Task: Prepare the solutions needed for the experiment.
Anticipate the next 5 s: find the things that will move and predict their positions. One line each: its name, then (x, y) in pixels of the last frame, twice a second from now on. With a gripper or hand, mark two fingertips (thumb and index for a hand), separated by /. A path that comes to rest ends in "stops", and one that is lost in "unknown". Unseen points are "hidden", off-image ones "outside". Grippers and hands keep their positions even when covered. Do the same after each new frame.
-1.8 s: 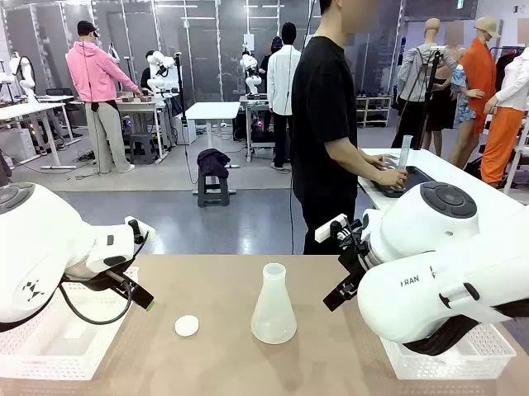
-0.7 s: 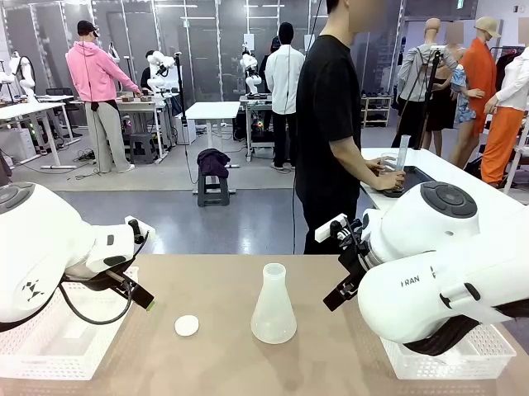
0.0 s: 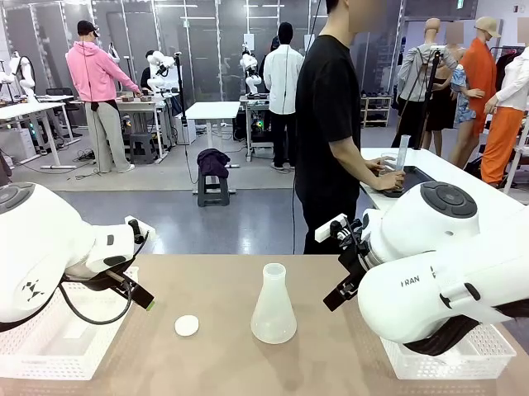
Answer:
plastic graduated cylinder: (401, 163) (401, 163) (401, 163) (401, 163) (401, 158) (365, 148) (322, 147) (259, 157) (234, 164) (225, 178) (221, 192)
clear measuring jug with handle: (390, 166) (390, 166) (390, 166) (391, 165) (393, 163) (388, 153) (364, 150) (308, 163) (295, 170) (294, 185) (296, 199)
hand on the left: (403, 172)/(405, 177) (403, 172)/(405, 177) (403, 172)/(405, 177) (403, 172)/(405, 177) (403, 167)/(405, 172) (367, 158)/(368, 166) (324, 155)/(325, 164) (265, 163)/(264, 172) (242, 170)/(238, 181) (234, 184)/(228, 197) (229, 199)/(223, 213)
hand on the right: (383, 168)/(394, 159) (383, 168)/(394, 159) (383, 168)/(394, 159) (383, 167)/(395, 159) (384, 163)/(396, 155) (376, 153)/(391, 150) (354, 146)/(378, 151) (301, 155)/(319, 167) (293, 164)/(308, 175) (295, 180)/(309, 191) (298, 193)/(312, 204)
robot's left gripper: (150, 306)/(123, 288) (150, 306)/(123, 288) (151, 306)/(125, 288) (148, 274)/(120, 272) (128, 241)/(117, 262) (128, 226)/(131, 257) (147, 227)/(148, 257) stops
robot's right gripper: (357, 285)/(329, 305) (357, 285)/(329, 305) (356, 285)/(329, 304) (353, 266)/(326, 271) (367, 257)/(357, 233) (363, 254)/(362, 218) (362, 255)/(359, 221) (363, 256)/(361, 221) (378, 249)/(367, 228) (409, 233)/(395, 239) (427, 226)/(427, 245)

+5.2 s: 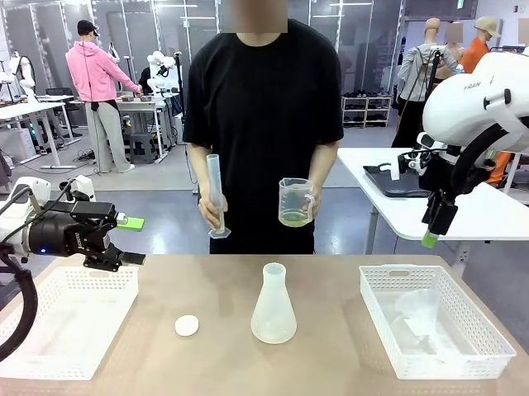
translucent plastic funnel: (422, 317) (422, 317) (422, 317) (422, 317) (422, 317) (422, 316) (421, 314) (420, 309) (422, 283) (427, 239) (435, 206)
plastic graduated cylinder: (217, 196) (198, 200) (192, 202) (196, 203) (203, 202) (214, 204) (218, 206) (212, 207) stops
clear measuring jug with handle: (296, 202) (282, 202) (279, 199) (281, 201) (284, 203) (292, 208) (294, 209) (286, 206) stops
hand on the left: (226, 204)/(219, 218) (207, 208)/(202, 221) (203, 210)/(197, 224) (206, 210)/(200, 224) (212, 210)/(206, 223) (224, 212)/(217, 225) (228, 213)/(222, 227) (222, 215)/(217, 228) stops
hand on the right: (298, 196)/(312, 207) (284, 196)/(298, 207) (281, 194)/(295, 204) (282, 195)/(297, 205) (285, 196)/(300, 206) (293, 201)/(309, 211) (296, 203)/(311, 213) (288, 200)/(303, 211) stops
robot's right gripper: (426, 226)/(426, 246) (427, 229)/(431, 249) (425, 244)/(441, 267) (416, 271)/(431, 292) (414, 289)/(431, 309) (418, 300)/(430, 315) (419, 308)/(423, 312) (421, 307)/(423, 308) (421, 286)/(422, 288) (435, 231)/(435, 233) (439, 209)/(440, 211)

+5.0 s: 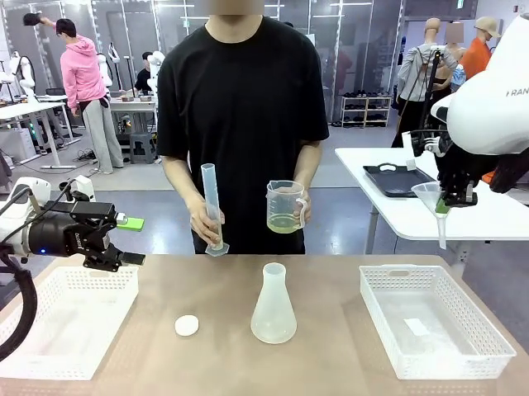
translucent plastic funnel: (435, 206) (434, 207) (388, 182) (336, 188) (284, 194) (263, 197) (263, 199) (267, 208) (268, 218) (269, 228) (270, 233)
robot's right gripper: (439, 209)/(440, 211) (438, 211)/(439, 213) (394, 191)/(395, 193) (322, 185)/(323, 188) (279, 204)/(281, 207) (274, 214)/(276, 216) (274, 213)/(276, 216) (279, 220)/(281, 222) (277, 230)/(278, 233) (277, 238)/(278, 241) (278, 243)/(280, 245)

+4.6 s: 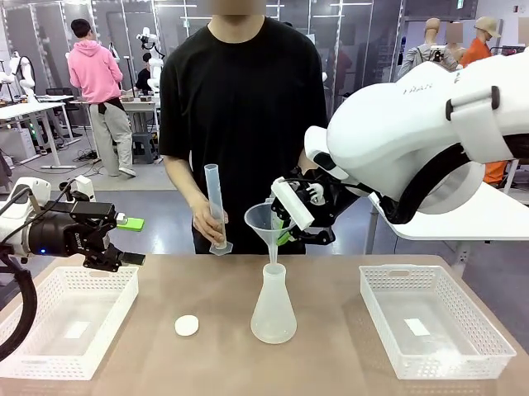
translucent plastic funnel: (269, 229) (270, 233) (271, 240) (272, 257) stops
clear measuring jug with handle: (286, 207) (287, 207) (289, 206) (291, 206) (294, 202) (293, 204) (291, 204) (290, 203) (295, 202) (301, 201) (306, 203)
hand on the left: (227, 218)/(222, 231) (227, 218)/(223, 231) (227, 218)/(223, 231) (227, 219)/(222, 232) (226, 218)/(221, 232) (225, 219)/(220, 232) (224, 218)/(219, 232) (223, 217)/(218, 231) (220, 215)/(214, 230) (218, 210)/(212, 228) (217, 209)/(212, 228)
hand on the right: (288, 200)/(303, 211) (289, 200)/(305, 211) (290, 200)/(306, 210) (292, 199)/(308, 210) (296, 196)/(311, 207) (295, 197)/(310, 208) (293, 198)/(309, 209) (291, 197)/(308, 207) (294, 195)/(313, 205) (297, 194)/(318, 205) (299, 194)/(323, 204)
robot's right gripper: (278, 240)/(279, 242) (278, 243)/(279, 245) (276, 247)/(279, 252) (272, 242)/(282, 258) (272, 241)/(283, 259) (272, 241)/(283, 259) (268, 238)/(279, 255) (278, 213)/(290, 232) (337, 222)/(344, 243) (369, 207)/(365, 216) (368, 252)/(366, 249)

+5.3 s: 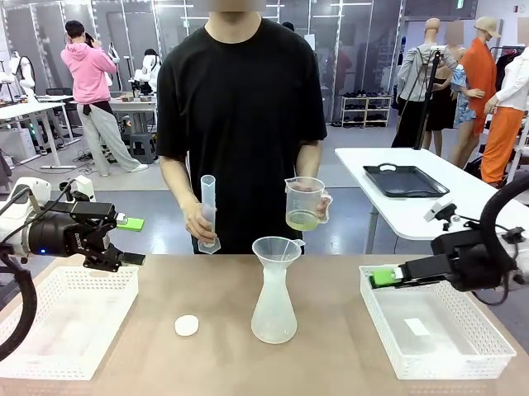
plastic graduated cylinder: (208, 215) (214, 217) (220, 221) (223, 222) (222, 220) (221, 218) (221, 217) (222, 216) (221, 215) stops
clear measuring jug with handle: (306, 204) (321, 211) (325, 220) (323, 223) (322, 223) (321, 222) (320, 221) (318, 219) (313, 217) (303, 216) (308, 216)
hand on the left: (216, 210)/(212, 229) (216, 210)/(212, 229) (221, 212)/(212, 230) (223, 212)/(211, 230) (223, 211)/(210, 228) (223, 209)/(210, 227) (224, 209)/(210, 225) (226, 208)/(212, 224) (227, 206)/(212, 221) (229, 204)/(212, 218) (231, 203)/(214, 218)
hand on the right: (299, 195)/(323, 205) (304, 202)/(341, 201) (302, 218)/(341, 205) (300, 227)/(334, 207) (300, 228)/(328, 207) (300, 229)/(325, 207) (301, 230)/(322, 205) (303, 231)/(315, 202) (303, 233)/(306, 200) (303, 232)/(290, 200) (302, 231)/(298, 198)
robot's right gripper: (369, 282)/(372, 277) (373, 280)/(378, 275) (373, 281)/(378, 275) (390, 266)/(394, 252) stops

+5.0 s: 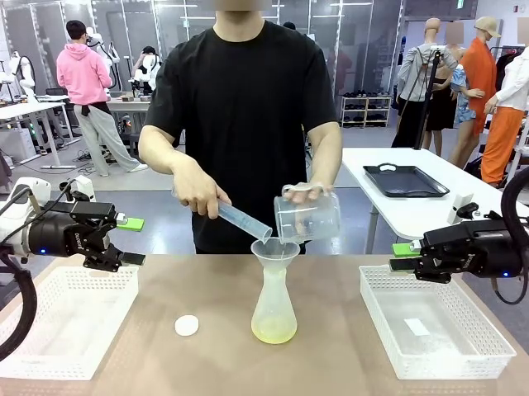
plastic graduated cylinder: (223, 211) (223, 205) (207, 207) (202, 208) (240, 214) (321, 226) (379, 247) (389, 262) stops
clear measuring jug with handle: (308, 216) (320, 195) (306, 197) (300, 199) (328, 212) (388, 242) (424, 271) (423, 283) stops
hand on the left: (231, 203)/(214, 218) (223, 200)/(226, 219) (212, 209)/(209, 220) (209, 213)/(203, 220) (245, 215)/(243, 225) (322, 222)/(324, 236) (380, 244)/(381, 259) (377, 256)/(376, 269) (307, 248)/(306, 258) (216, 247)/(211, 254) (205, 249)/(199, 257)
hand on the right: (302, 231)/(298, 198) (298, 189)/(343, 191) (286, 189)/(326, 195) (282, 190)/(318, 198) (308, 202)/(344, 206) (365, 230)/(403, 227) (400, 255)/(438, 251) (404, 250)/(442, 248) (368, 239)/(392, 239) (308, 237)/(313, 243) (306, 232)/(311, 240)
robot's right gripper: (390, 265)/(393, 250) (390, 265)/(393, 250) (390, 265)/(393, 250) (389, 260)/(392, 246) (375, 231)/(371, 219) (365, 221)/(352, 213) (363, 223)/(339, 216) (365, 223)/(340, 215) (346, 234)/(317, 223) (334, 239)/(303, 227) (333, 241)/(302, 230)

